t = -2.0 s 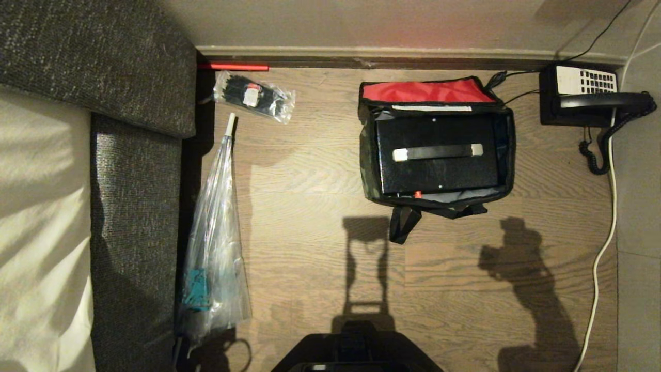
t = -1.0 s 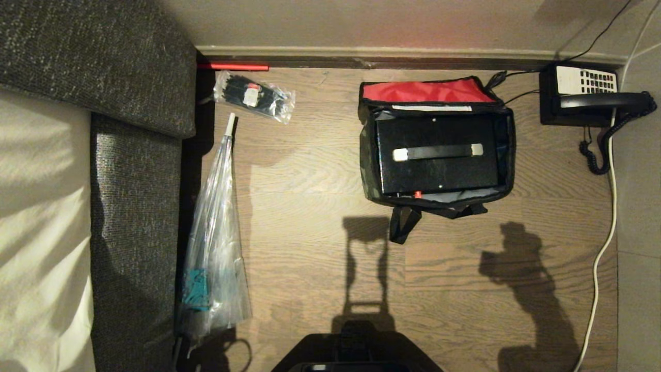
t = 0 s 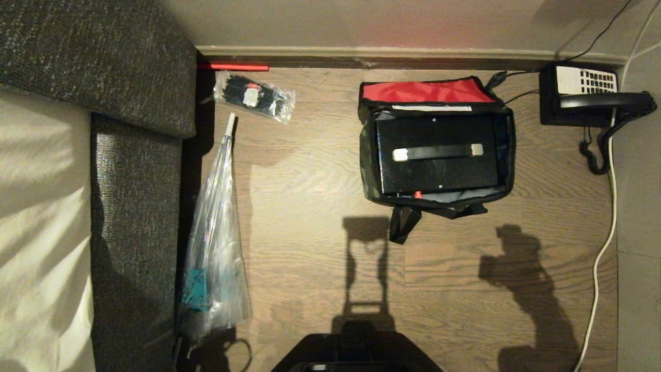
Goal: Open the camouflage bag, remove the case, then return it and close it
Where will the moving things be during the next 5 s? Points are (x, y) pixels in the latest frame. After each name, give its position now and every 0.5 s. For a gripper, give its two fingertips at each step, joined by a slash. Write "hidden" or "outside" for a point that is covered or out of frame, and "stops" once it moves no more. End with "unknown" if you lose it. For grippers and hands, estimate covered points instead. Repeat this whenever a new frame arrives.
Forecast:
camouflage bag with red-lined lid: (437, 147) (437, 147) (437, 147) (436, 149) (435, 151) (436, 149) (437, 147) (436, 139) (436, 132) stops
black case with handle: (437, 155) (437, 155) (437, 155) (436, 157) (435, 158) (436, 157) (437, 156) (437, 147) (437, 138) stops
robot's right gripper: (660, 280)/outside (660, 279)/outside (659, 278)/(660, 278) (659, 278)/(660, 278) (660, 276)/outside (660, 275)/outside (660, 275)/outside (660, 275)/outside (660, 275)/outside (650, 280)/(651, 279) (573, 235)/(574, 234)

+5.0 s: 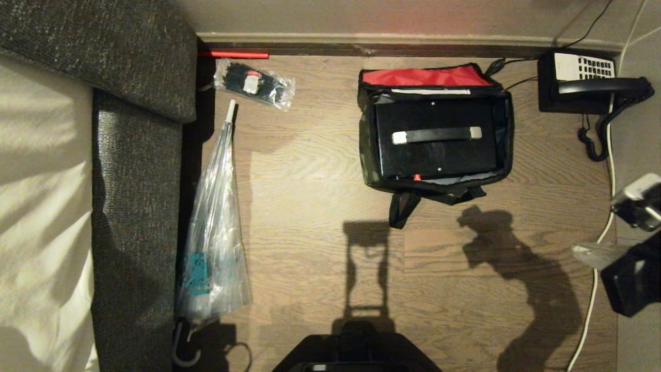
robot's right gripper: (573, 235)/(574, 234) (498, 207)/(499, 206) (480, 165)/(481, 164) (476, 146)/(476, 144) (462, 165)/(463, 164) (440, 179)/(443, 175) (436, 177)/(450, 150) (437, 168)/(458, 132) (440, 164)/(464, 125) (446, 148)/(475, 107) (438, 147)/(467, 109)

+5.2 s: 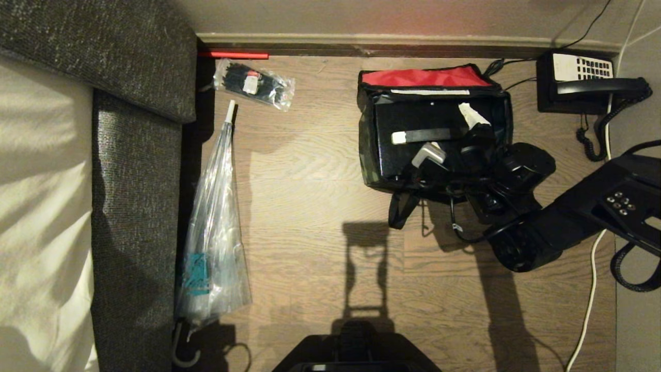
robot's right gripper: (435, 145)/(464, 108) (432, 142)/(460, 107) (432, 142)/(459, 108) (431, 142)/(458, 109) (433, 141)/(448, 122) (436, 139)/(439, 135) (437, 131)/(440, 127) (439, 120)/(442, 116) (443, 107)/(446, 103) (454, 90)/(454, 89) (457, 95)/(457, 93)

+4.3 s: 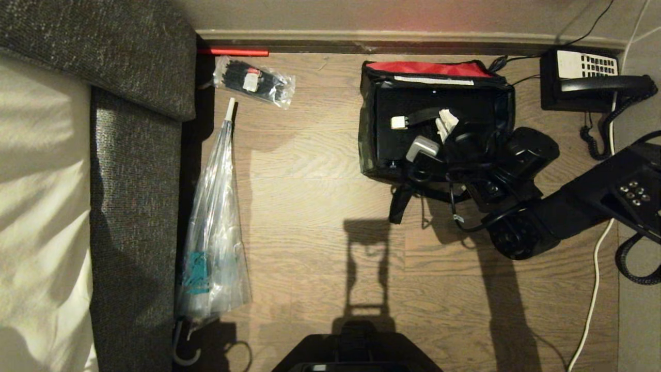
robot's right gripper: (446, 101)/(449, 98) (457, 89)/(458, 88) (453, 109)/(454, 108) (441, 136)/(454, 114) (439, 143)/(460, 109) (437, 136)/(461, 100) (433, 130)/(459, 94) (434, 127)/(459, 91) stops

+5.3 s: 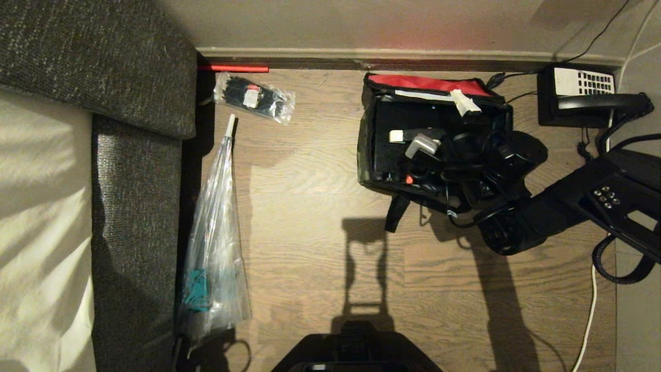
camouflage bag with red-lined lid: (435, 139) (435, 139) (435, 139) (437, 140) (441, 140) (442, 136) (443, 132) (443, 126) (442, 120) (442, 115) (443, 115)
black case with handle: (434, 143) (434, 143) (434, 144) (436, 145) (440, 144) (445, 138) (450, 132) (460, 119) (470, 106) (484, 92) (519, 76)
robot's right gripper: (434, 127)/(460, 91) (435, 130)/(460, 94) (439, 133)/(454, 110) (444, 127)/(446, 124) (450, 122)/(452, 118) (457, 108)/(460, 104) (462, 94)/(465, 90) (466, 79)/(470, 74) (488, 56)/(492, 51) (532, 18)/(539, 11) outside

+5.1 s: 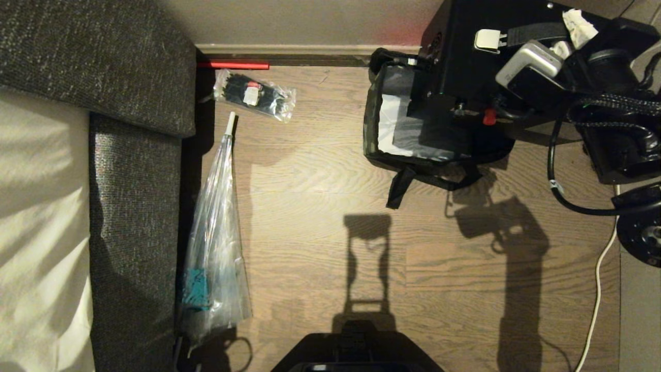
black case with handle: (529, 71) (566, 68) (602, 70) (624, 81) (632, 87) (622, 98) (611, 116) (596, 135) (580, 146) (570, 158) (567, 160)
robot's right gripper: outside outside outside outside outside outside outside outside outside (647, 134)/(652, 131) (624, 149)/(652, 128)

